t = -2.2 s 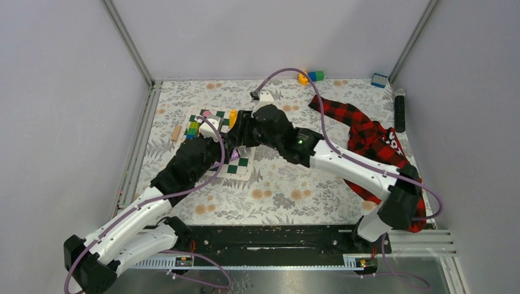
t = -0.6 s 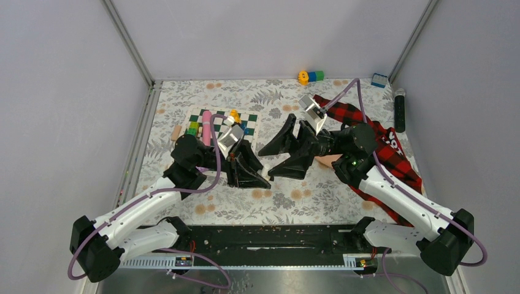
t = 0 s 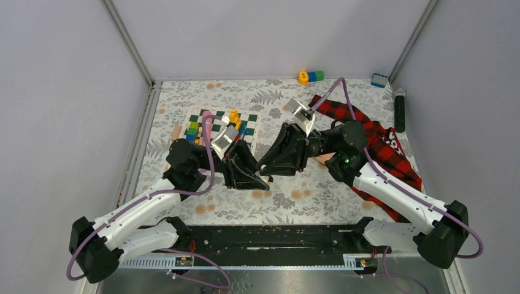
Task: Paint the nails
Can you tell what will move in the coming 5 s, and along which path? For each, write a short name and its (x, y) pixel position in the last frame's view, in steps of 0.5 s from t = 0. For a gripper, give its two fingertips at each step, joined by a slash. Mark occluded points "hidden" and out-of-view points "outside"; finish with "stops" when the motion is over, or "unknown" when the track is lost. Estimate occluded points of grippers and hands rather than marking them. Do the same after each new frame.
small nail polish bottle with white cap: (264, 175) (257, 164) (249, 153) hidden (237, 136) (256, 152) (256, 170) (255, 175) (254, 175) (250, 168) hidden
robot's left gripper: (272, 180)/(270, 185) (267, 170)/(266, 175) (251, 149)/(254, 152) (241, 147)/(245, 149) (240, 140)/(244, 142) (264, 152)/(265, 156) (268, 179)/(265, 184) (266, 184)/(263, 189) (265, 184)/(262, 190) (257, 165)/(257, 170) (237, 145)/(241, 147)
robot's right gripper: (260, 172)/(256, 166) (252, 162)/(252, 158) (236, 142)/(238, 141) (231, 139)/(234, 139) (243, 131)/(259, 127) (264, 149)/(275, 134) (261, 170)/(255, 148) (254, 180)/(246, 165) (246, 175)/(245, 174) (235, 161)/(235, 158) (221, 141)/(224, 139)

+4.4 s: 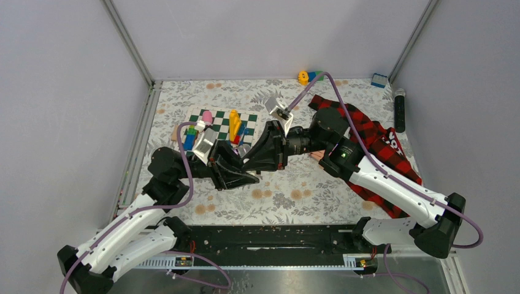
small nail polish bottle with white cap: (250, 168) hidden hidden hidden (254, 164) (252, 176) (249, 179) (244, 165) (239, 151) (235, 142) (237, 141)
robot's left gripper: (260, 171)/(259, 177) (244, 148)/(247, 151) (225, 142)/(229, 143) (234, 137)/(238, 139) (263, 161)/(263, 167) (263, 186)/(260, 192) (261, 189)/(257, 195) (260, 188)/(257, 193) (257, 165)/(258, 170) (244, 145)/(247, 148) (246, 143)/(250, 147)
robot's right gripper: (240, 167)/(239, 164) (224, 145)/(226, 142) (214, 135)/(218, 134) (221, 129)/(239, 122) (261, 157)/(265, 135) (261, 179)/(249, 155) (252, 187)/(244, 176) (243, 179)/(243, 178) (239, 161)/(239, 159) (237, 145)/(238, 144) (247, 144)/(257, 138)

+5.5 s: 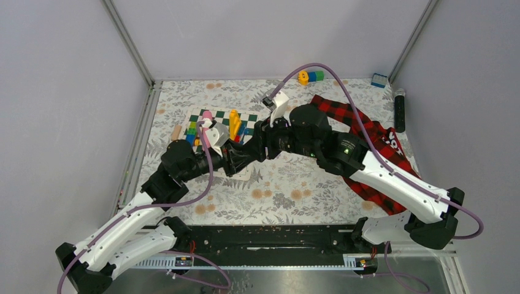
robot's left gripper: (256, 151)/(258, 155) (257, 151)/(259, 155) (247, 140)/(262, 160) (197, 133)/(221, 137) (184, 137)/(210, 138) (184, 137)/(210, 138) (184, 138)/(210, 139) (181, 138)/(207, 137) (172, 138)/(198, 135) (162, 138)/(189, 134) (155, 138)/(184, 134)
robot's right gripper: (242, 147)/(251, 140) (245, 145)/(248, 143) (264, 140)/(265, 139) (291, 153)/(292, 152) (288, 154)/(290, 153) (289, 154)/(290, 153) (282, 155)/(297, 152) (281, 153)/(302, 147) (316, 140)/(338, 141) (347, 133)/(372, 137) (354, 135)/(380, 139)

